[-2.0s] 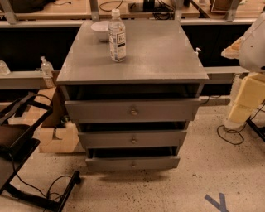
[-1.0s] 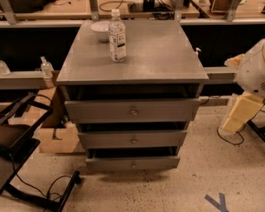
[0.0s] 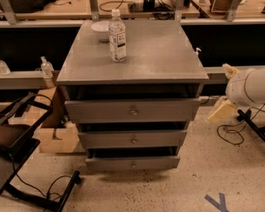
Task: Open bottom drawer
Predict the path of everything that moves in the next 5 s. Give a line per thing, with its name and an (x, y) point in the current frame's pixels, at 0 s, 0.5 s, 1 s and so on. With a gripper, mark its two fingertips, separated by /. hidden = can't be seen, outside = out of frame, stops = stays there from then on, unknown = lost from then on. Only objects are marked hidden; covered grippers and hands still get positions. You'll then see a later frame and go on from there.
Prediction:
robot gripper with yellow fingers: (224, 65)/(209, 120) (221, 75)/(208, 130) (216, 98)/(207, 151) (213, 117)/(204, 168) (208, 127)/(200, 175) (199, 134)/(193, 181) (188, 140)/(185, 184) (178, 144)/(177, 184) (169, 145)/(170, 181) (166, 147)/(168, 182) (162, 149)/(165, 183)

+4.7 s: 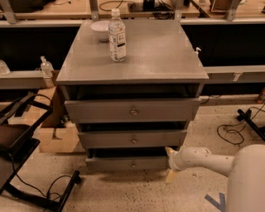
robot gripper with yellow fingers: (166, 147)/(167, 182) (161, 150)/(164, 183) (157, 151)/(161, 182) (154, 152)/(158, 179) (152, 155)/(154, 171) (152, 155)/(153, 167) stops

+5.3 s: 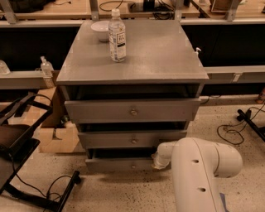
robot gripper with yellow fingers: (152, 156)/(153, 166) (152, 156)/(153, 166) (152, 156)/(153, 166) (152, 155)/(155, 176) (152, 152)/(157, 181) (153, 156)/(156, 181) (154, 159)/(155, 176) (154, 159)/(155, 174) stops

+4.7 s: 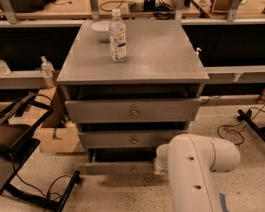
robot gripper with yellow fingers: (154, 160)/(155, 173) (154, 160)/(155, 173) (154, 160)/(155, 173) (154, 160)/(155, 173) (154, 160)/(155, 173) (154, 160)/(157, 178) (154, 160)/(158, 183) (154, 160)/(158, 182) (154, 160)/(156, 174) stops

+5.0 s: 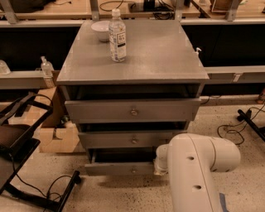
robot gripper with yellow fingers: (154, 161)/(156, 174) (154, 161)/(156, 174) (154, 161)/(156, 174) (154, 161)/(156, 176) (154, 161)/(157, 183) (154, 159)/(160, 189) (156, 157)/(162, 188) (156, 155)/(163, 186) (156, 153)/(162, 184) (156, 155)/(161, 182) (156, 160)/(159, 179)

